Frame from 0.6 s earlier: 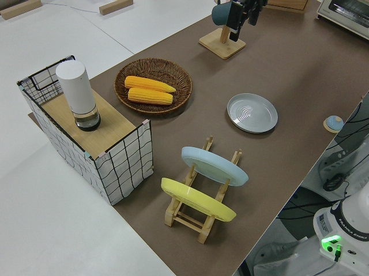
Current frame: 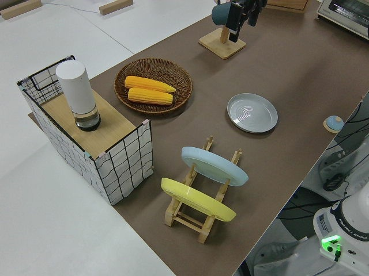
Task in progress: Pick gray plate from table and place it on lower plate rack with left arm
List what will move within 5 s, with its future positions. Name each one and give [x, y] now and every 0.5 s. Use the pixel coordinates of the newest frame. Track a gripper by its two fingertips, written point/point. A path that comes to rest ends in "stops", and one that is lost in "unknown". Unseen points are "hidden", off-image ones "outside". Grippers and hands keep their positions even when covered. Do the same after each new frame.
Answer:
gray plate: [253, 113] [253, 113] [253, 113] [253, 113] [253, 113] [253, 113] [253, 113] [253, 114] [254, 114] [252, 109] [248, 101]
robot gripper: [233, 41]/[251, 25] [236, 52]/[254, 36] [239, 63]/[256, 46] [241, 76]/[258, 59] [241, 96]/[256, 80] [240, 116]/[255, 100] [240, 129]/[252, 114] [241, 130]/[249, 120] [241, 131]/[246, 125] [240, 124]/[243, 120] [236, 111]/[239, 108]

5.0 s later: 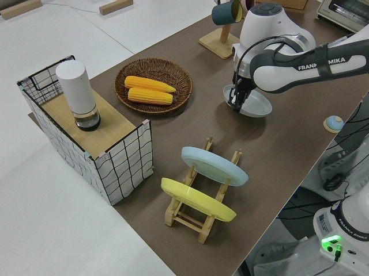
gray plate: [248, 101] [252, 90] [256, 80] [260, 71] [255, 84] [249, 97] [241, 112] [234, 127] [230, 136] [228, 141] [228, 141]
robot gripper: [236, 111]/[239, 108] [240, 98]/[243, 94] [243, 85]/[246, 81] [246, 73]/[249, 69] [243, 77]/[245, 74] [238, 86]/[241, 83] [233, 98]/[236, 95] [228, 110]/[231, 108] [223, 117]/[227, 118] [221, 118]/[228, 120] [222, 111]/[232, 113]

